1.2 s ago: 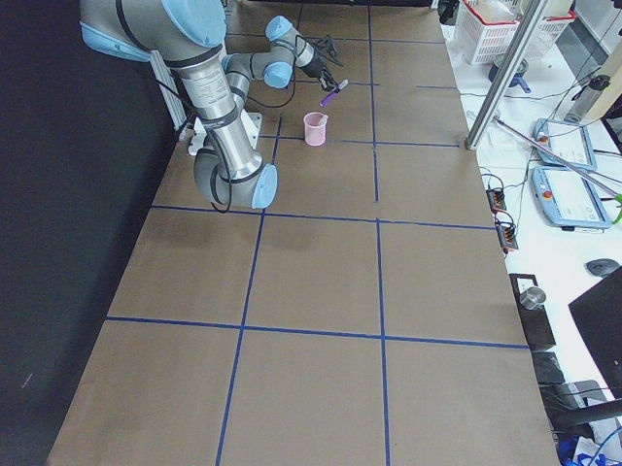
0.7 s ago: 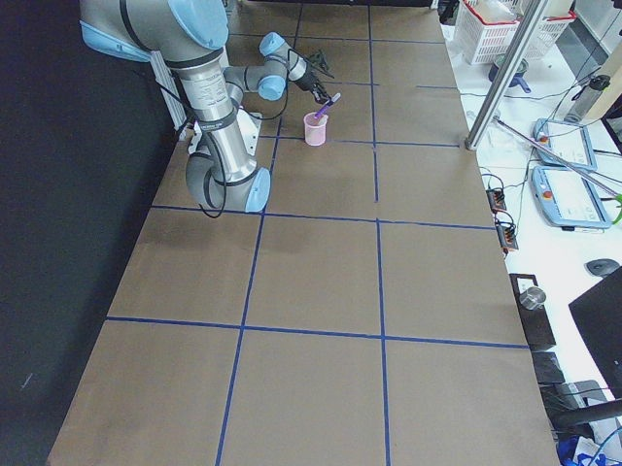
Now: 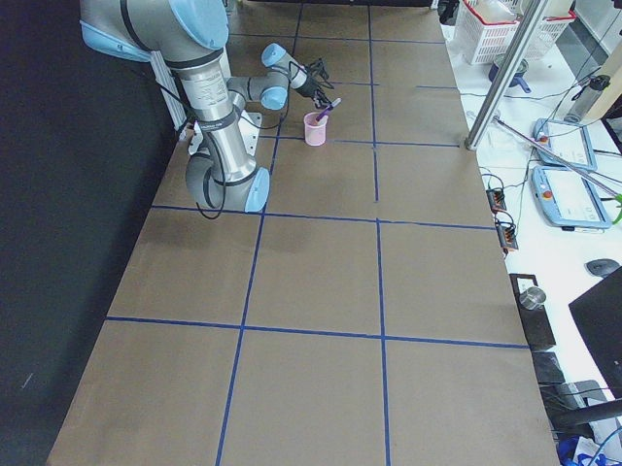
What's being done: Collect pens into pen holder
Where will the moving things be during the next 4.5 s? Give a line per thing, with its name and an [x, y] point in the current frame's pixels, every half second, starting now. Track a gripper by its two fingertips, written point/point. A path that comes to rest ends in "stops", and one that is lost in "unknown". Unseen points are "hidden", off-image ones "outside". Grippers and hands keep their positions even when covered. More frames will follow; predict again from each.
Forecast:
purple pen: [328, 111] [324, 114] [320, 118] stops
robot's left gripper: outside/[351, 7] outside/[351, 7] outside/[351, 7] outside/[351, 7] outside/[350, 6] outside/[344, 1] stops
robot's right gripper: [331, 106]/[332, 109] [330, 100]/[332, 110] [331, 87]/[335, 104] [343, 105]/[347, 122] [359, 147]/[366, 165] [383, 204]/[396, 226] [390, 272]/[406, 301] [351, 325]/[364, 359] [323, 328]/[333, 363] [318, 325]/[327, 360]

